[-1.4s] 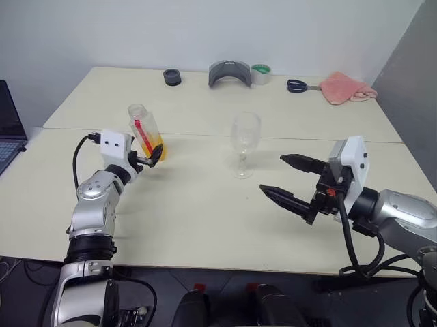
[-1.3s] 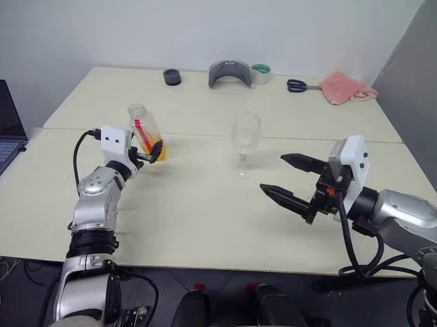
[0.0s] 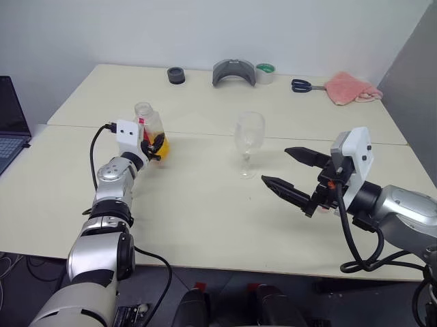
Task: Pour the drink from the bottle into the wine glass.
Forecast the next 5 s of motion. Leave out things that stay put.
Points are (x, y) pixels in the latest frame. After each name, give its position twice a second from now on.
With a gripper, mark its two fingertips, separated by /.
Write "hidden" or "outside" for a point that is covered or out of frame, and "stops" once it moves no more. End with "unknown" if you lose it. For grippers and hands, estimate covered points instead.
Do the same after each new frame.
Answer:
clear plastic bottle with red stripe: (152, 131) (173, 117) (199, 100) (213, 90) (217, 87) (219, 85) (220, 83) (221, 82) (219, 80) (220, 76) (224, 72)
left gripper: (141, 130)/(164, 134) (165, 113)/(186, 122) (194, 92)/(213, 108) (210, 77)/(222, 99) (216, 73)/(218, 95) (221, 72)/(216, 93) (223, 71)/(214, 91) (225, 69)/(212, 88) (225, 67)/(210, 86) (226, 62)/(210, 81) (228, 56)/(218, 78)
right gripper: (285, 150)/(262, 177) (286, 140)/(261, 164) (286, 128)/(260, 149) (285, 126)/(259, 146) (288, 127)/(261, 146) (291, 126)/(264, 145) stops

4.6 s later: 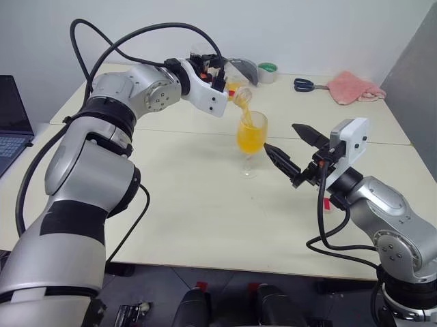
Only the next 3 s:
clear plastic bottle with red stripe: (220, 75) (224, 71) (225, 60) (190, 98) (154, 136) (155, 138) (155, 140)
left gripper: (226, 61)/(210, 80) (229, 55)/(219, 78) (214, 49)/(225, 76) (179, 91)/(196, 106) (144, 134)/(167, 136) (144, 136)/(167, 138) (140, 137)/(169, 140)
right gripper: (292, 125)/(264, 144) (292, 125)/(264, 144) (290, 127)/(262, 148) (286, 144)/(261, 168) (281, 161)/(259, 189) (281, 159)/(259, 187) (279, 157)/(257, 185)

